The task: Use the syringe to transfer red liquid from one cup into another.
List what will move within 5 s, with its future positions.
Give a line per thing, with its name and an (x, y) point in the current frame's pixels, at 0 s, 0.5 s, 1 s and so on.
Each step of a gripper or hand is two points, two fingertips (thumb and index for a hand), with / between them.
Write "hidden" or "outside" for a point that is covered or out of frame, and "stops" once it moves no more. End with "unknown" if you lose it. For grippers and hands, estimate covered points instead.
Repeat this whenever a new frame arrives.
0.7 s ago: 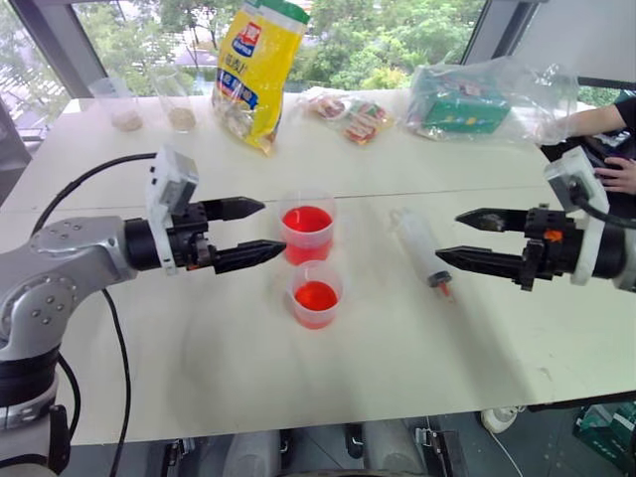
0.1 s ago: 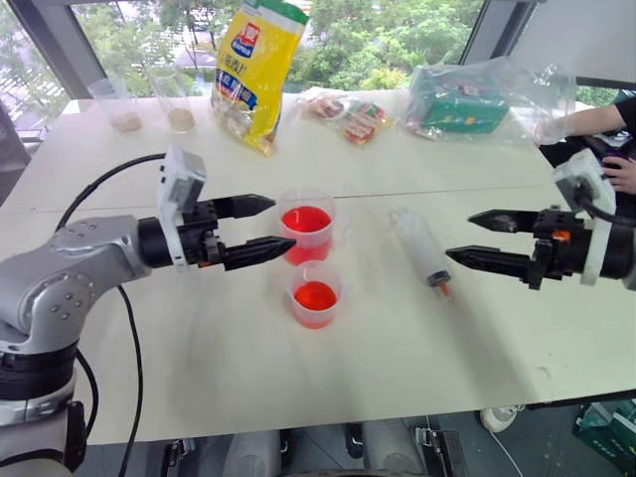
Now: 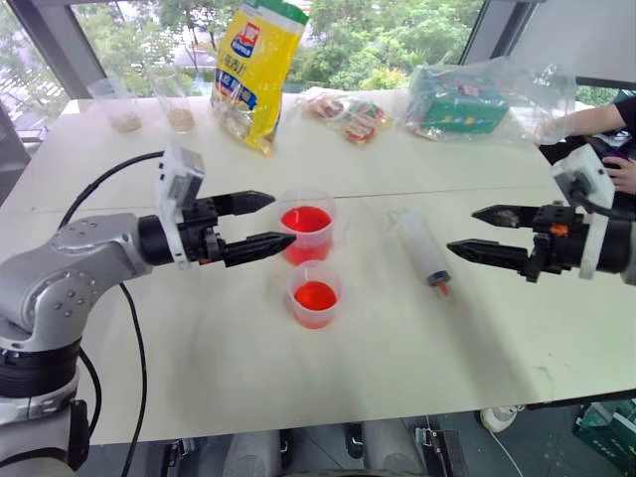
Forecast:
large clear plastic syringe: (420, 250) (420, 250) (420, 250) (391, 219) (354, 181) (317, 142) (313, 175) (311, 191) (312, 194) (312, 188) (311, 181)
left gripper: (276, 199)/(297, 237) (281, 202)/(304, 240) (286, 205)/(310, 242) (273, 181)/(297, 218) (256, 152)/(281, 188) (238, 122)/(265, 157) (268, 135)/(292, 169) (297, 147)/(319, 181) (313, 153)/(327, 169) (316, 144)/(324, 149) (317, 130)/(324, 135)
right gripper: (446, 245)/(471, 215) (419, 244)/(435, 227) (393, 243)/(399, 238) (363, 214)/(379, 207) (330, 175)/(354, 167) (297, 136)/(329, 126) (296, 170)/(324, 155) (296, 190)/(322, 172) (295, 193)/(321, 175) (294, 187)/(321, 170) (294, 183)/(322, 166)

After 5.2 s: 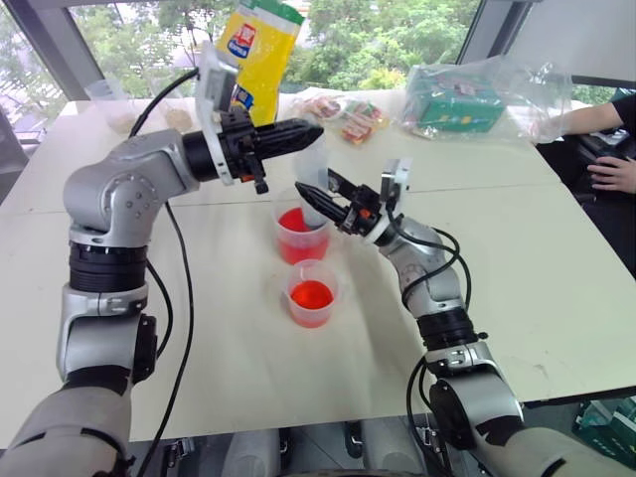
large clear plastic syringe: (311, 179) (311, 178) (309, 154) (326, 154) (318, 197) (314, 223) (315, 219) (308, 224) (306, 225) (321, 220) (370, 238)
left gripper: (317, 125)/(324, 130) (316, 121)/(323, 126) (276, 118)/(298, 156) (243, 106)/(269, 142) (267, 114)/(287, 150) (295, 124)/(308, 159) (316, 145)/(323, 153) (307, 151)/(314, 159) (300, 155)/(309, 170) (283, 142)/(300, 187) (278, 164)/(297, 208)
right gripper: (294, 183)/(322, 166) (294, 185)/(322, 168) (290, 164)/(318, 147) (303, 179)/(335, 157) (298, 214)/(326, 192) (296, 235)/(320, 212) (296, 231)/(321, 208) (288, 230)/(313, 207) (285, 225)/(311, 203) (300, 216)/(326, 198) (348, 229)/(366, 219)
hand on the right: (597, 159)/(587, 168) (598, 160)/(588, 169) (598, 160)/(588, 169) (599, 161)/(589, 169) (595, 170)/(587, 179) (599, 196)/(597, 211) (594, 220)/(606, 240) (598, 224)/(609, 242) (607, 229)/(615, 248) (614, 229)/(614, 244) (604, 223)/(608, 236)

